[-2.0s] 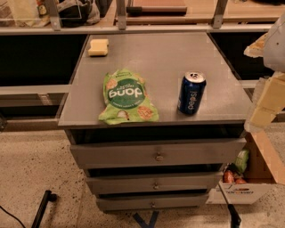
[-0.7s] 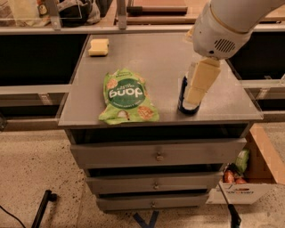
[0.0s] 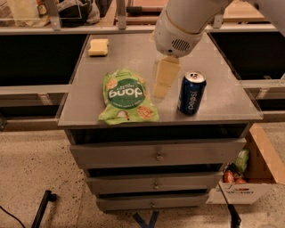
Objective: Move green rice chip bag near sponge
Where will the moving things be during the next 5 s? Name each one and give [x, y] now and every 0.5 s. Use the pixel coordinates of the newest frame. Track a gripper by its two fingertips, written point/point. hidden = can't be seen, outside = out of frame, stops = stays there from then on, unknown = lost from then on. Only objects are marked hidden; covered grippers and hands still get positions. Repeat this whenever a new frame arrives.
robot gripper with beige fingers: [157, 101]/[151, 37] [152, 102]/[147, 45] [147, 105]/[142, 50] [142, 106]/[137, 53] [139, 110]/[133, 60] [137, 113]/[130, 63] [134, 114]/[126, 64] [133, 116]/[124, 67] [132, 119]/[123, 69] [132, 119]/[123, 70] [131, 118]/[123, 72]

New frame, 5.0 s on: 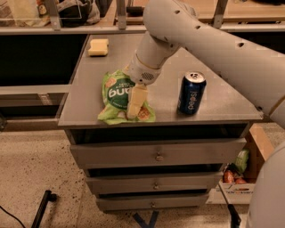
green rice chip bag: [126, 98] [125, 98] [124, 97] [124, 97] [124, 97] [129, 91] [141, 84] [147, 75] [149, 70] [143, 67] [137, 65]
robot gripper with beige fingers: [131, 118]/[123, 72] [130, 116]/[123, 74] [129, 114]/[123, 76] [129, 114]/[123, 76] [129, 114]/[123, 77] [135, 105]/[130, 74] [146, 91]/[142, 68] [151, 81]/[148, 61] [151, 75]/[148, 55] [145, 70]/[142, 53] [139, 64]/[136, 50]

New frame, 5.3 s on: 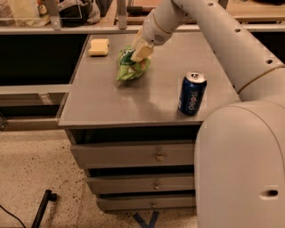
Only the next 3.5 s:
green rice chip bag: [134, 63] [129, 62] [125, 61] [123, 58] [121, 56] [119, 55] [116, 56] [117, 57]
robot gripper with beige fingers: [134, 61]/[132, 49] [130, 59]/[127, 47] [126, 58]/[123, 46] [124, 55]/[121, 44] [123, 52]/[120, 42] [120, 50]/[117, 41] [117, 49]/[114, 42] [121, 62]/[115, 25]

